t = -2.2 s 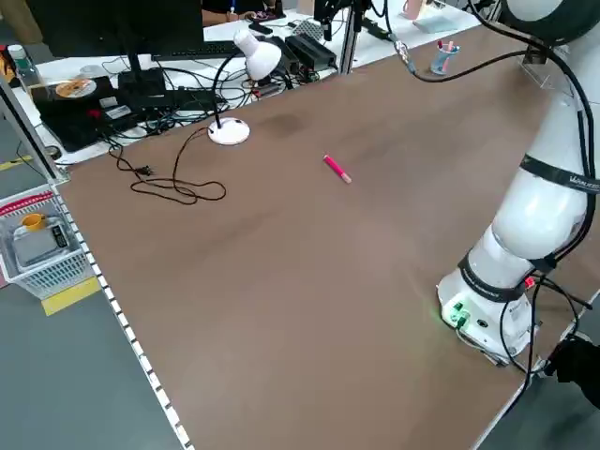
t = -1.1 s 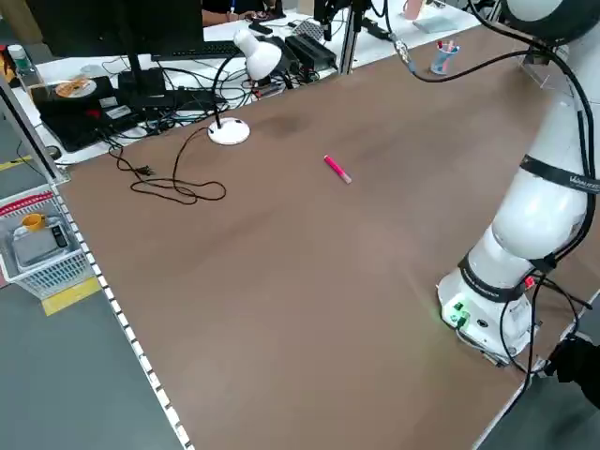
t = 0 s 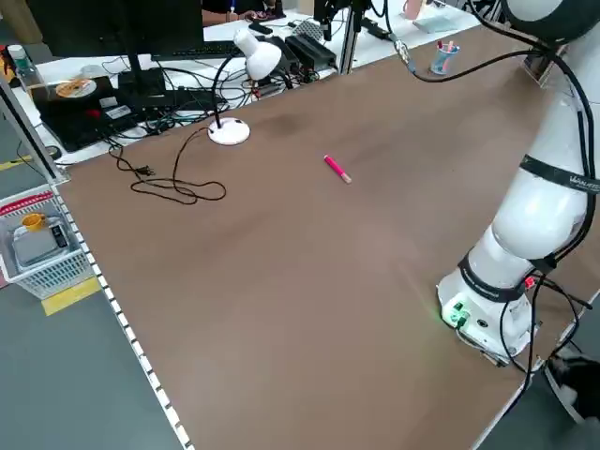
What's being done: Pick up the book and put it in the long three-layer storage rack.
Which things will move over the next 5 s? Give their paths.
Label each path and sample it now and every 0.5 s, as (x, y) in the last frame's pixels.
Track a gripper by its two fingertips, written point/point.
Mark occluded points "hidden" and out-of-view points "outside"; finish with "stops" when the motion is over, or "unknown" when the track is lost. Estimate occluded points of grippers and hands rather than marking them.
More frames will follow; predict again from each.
black robot gripper: (327, 39)/(356, 32) (327, 39)/(356, 32) (327, 39)/(356, 32) (325, 38)/(355, 31) (324, 36)/(354, 29) (322, 31)/(352, 24) (317, 30)/(347, 22) (314, 29)/(344, 22) stops

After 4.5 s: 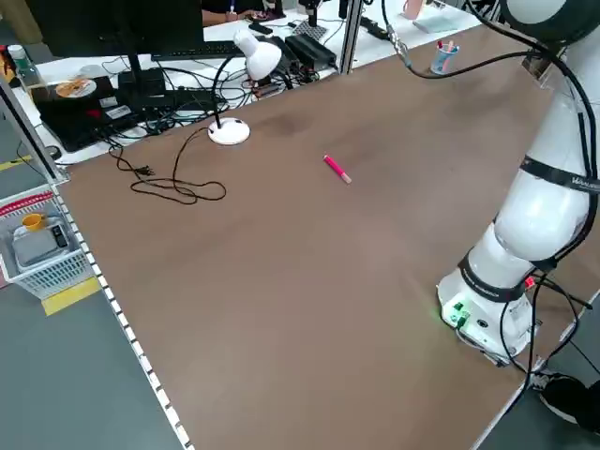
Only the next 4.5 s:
black robot gripper: (312, 26)/(342, 19) (313, 25)/(343, 17) (313, 23)/(343, 15) (313, 22)/(343, 14) (314, 20)/(344, 13) (316, 18)/(346, 11) stops

